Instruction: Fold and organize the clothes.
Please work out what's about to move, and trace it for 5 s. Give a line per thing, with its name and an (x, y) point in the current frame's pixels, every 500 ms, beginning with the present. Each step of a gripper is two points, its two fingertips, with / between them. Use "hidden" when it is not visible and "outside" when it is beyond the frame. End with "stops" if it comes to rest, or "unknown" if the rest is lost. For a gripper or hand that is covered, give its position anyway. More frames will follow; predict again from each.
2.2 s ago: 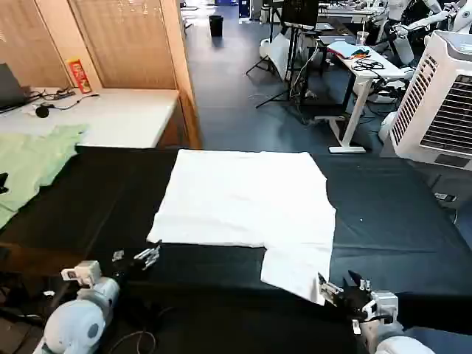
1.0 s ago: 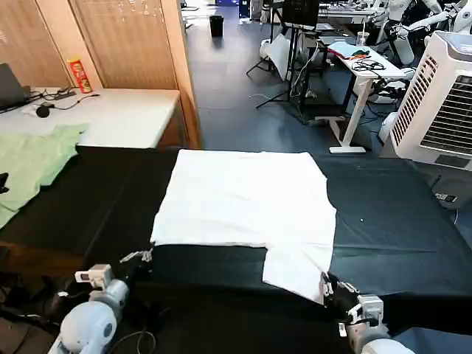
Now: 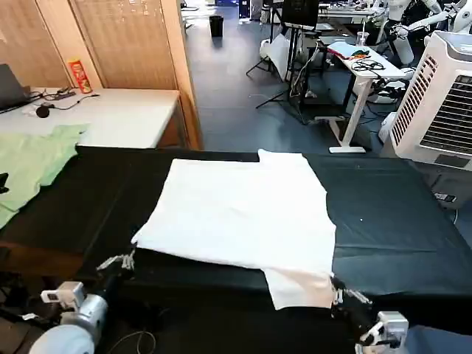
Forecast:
white T-shirt: (246, 223) (244, 206) (241, 197) (243, 194) (243, 194) (243, 194) (243, 194) (240, 197) (235, 204) (230, 209) (229, 209)
robot's left gripper: (138, 242)/(138, 242) (142, 219)/(142, 219) (147, 200)/(147, 200) (155, 197)/(155, 197) (144, 193)/(167, 193) (142, 204)/(165, 204) (152, 215)/(152, 215) (152, 222)/(152, 222) (139, 230)/(139, 230) (134, 240)/(135, 240) (118, 238)/(145, 241)
robot's right gripper: (335, 251)/(336, 251) (326, 211)/(328, 210) (318, 192)/(319, 192) (316, 186)/(317, 186) (310, 197)/(331, 195) (308, 224)/(331, 221) (317, 228)/(320, 228) (323, 232)/(325, 231) (331, 253)/(332, 253) (323, 260)/(334, 259) (320, 230)/(345, 227)

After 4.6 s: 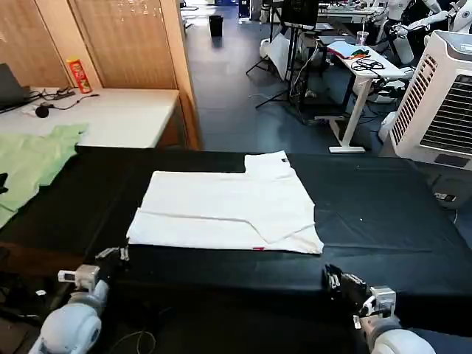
robot's left gripper: (132, 238)/(133, 238) (115, 236)/(142, 239) (125, 196)/(149, 194) (151, 166)/(171, 165) (152, 165)/(172, 164) (154, 170)/(173, 168) (158, 172)/(167, 171) (162, 171)/(164, 171) (163, 170)/(163, 170) (159, 167)/(159, 167) (154, 167)/(154, 167)
robot's right gripper: (324, 257)/(336, 255) (319, 221)/(345, 218) (311, 179)/(334, 176) (297, 162)/(317, 160) (287, 162)/(306, 159) (285, 165)/(303, 162) (283, 167)/(300, 165) (288, 170)/(292, 169) (290, 167)/(292, 167) (295, 156)/(296, 156) (300, 166)/(302, 166)

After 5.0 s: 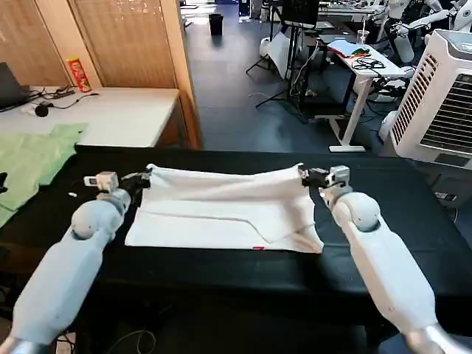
white T-shirt: (226, 210) (225, 220) stops
robot's left gripper: (154, 167)/(154, 167) (146, 184)/(146, 184) (138, 204)/(138, 204) (127, 220)/(150, 220) (124, 213)/(147, 213) (134, 202)/(154, 199) (146, 205)/(146, 205) (135, 198)/(156, 196) (122, 182)/(144, 179) (134, 208)/(154, 204) (145, 214)/(146, 214)
robot's right gripper: (300, 166)/(302, 166) (307, 196)/(309, 196) (307, 215)/(308, 214) (303, 221)/(316, 216) (307, 204)/(329, 198) (302, 195)/(319, 193) (304, 197)/(309, 197) (306, 198)/(308, 197) (300, 205)/(322, 202) stops

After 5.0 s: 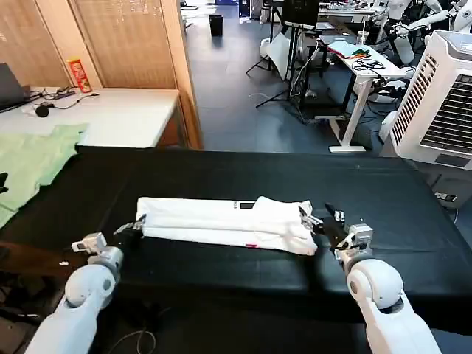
white T-shirt: (226, 223) (218, 223) (171, 219) (194, 220) (199, 222) (201, 223) (203, 223) (203, 223) (206, 223) (209, 223) (212, 223)
robot's left gripper: (145, 214)/(146, 214) (141, 213)/(141, 213) (92, 193)/(92, 193) (160, 200)/(160, 200) (211, 209)/(211, 209) (221, 210)/(224, 210) (226, 203)/(249, 203) (174, 196)/(198, 197) (156, 203)/(181, 204) (157, 206)/(179, 203) (162, 216)/(179, 208)
robot's right gripper: (301, 203)/(324, 200) (303, 202)/(327, 199) (302, 203)/(326, 201) (309, 207)/(334, 205) (306, 211)/(330, 209) (303, 213)/(327, 211) (290, 214)/(314, 210) (236, 212)/(258, 203) (230, 219)/(250, 208) (266, 207)/(290, 201) (265, 208)/(290, 203)

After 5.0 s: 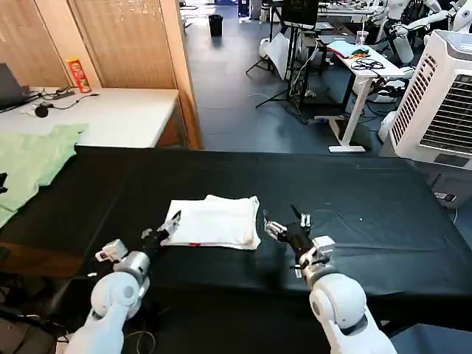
white T-shirt: (212, 223) (213, 223) (174, 217) (130, 205) (152, 209) (183, 219) (190, 222) (197, 225) (230, 223) (243, 223) (243, 223)
robot's left gripper: (162, 216)/(179, 208) (174, 217)/(174, 217) (158, 210)/(158, 210) (97, 177)/(97, 177) (153, 187)/(153, 187) (209, 199)/(234, 207) (197, 197)/(222, 205) (183, 198)/(209, 205) (168, 202)/(194, 208) (162, 214)/(187, 218) (145, 239)/(172, 241)
robot's right gripper: (265, 208)/(290, 203) (266, 208)/(290, 203) (275, 209)/(300, 204) (278, 208)/(303, 204) (279, 213)/(304, 209) (258, 230)/(282, 226) (237, 229)/(259, 227) (242, 231)/(244, 231) (266, 222)/(287, 220) (300, 222)/(324, 218) (321, 249)/(350, 244)

